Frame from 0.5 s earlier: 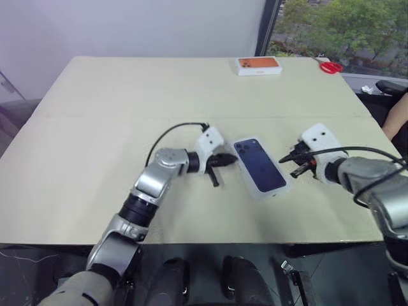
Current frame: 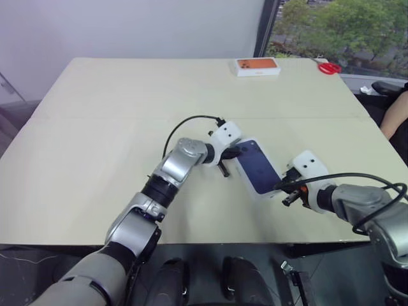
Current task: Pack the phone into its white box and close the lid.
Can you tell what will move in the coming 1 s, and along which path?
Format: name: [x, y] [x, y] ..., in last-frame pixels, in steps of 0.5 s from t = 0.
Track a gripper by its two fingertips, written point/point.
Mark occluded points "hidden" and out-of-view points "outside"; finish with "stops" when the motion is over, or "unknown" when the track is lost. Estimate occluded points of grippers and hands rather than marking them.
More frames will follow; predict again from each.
left black gripper: [242, 150]/[227, 176] [189, 137]/[177, 166] [154, 143]/[144, 173]
right black gripper: [273, 188]/[285, 203] [290, 161]/[295, 176] [294, 144]/[297, 166]

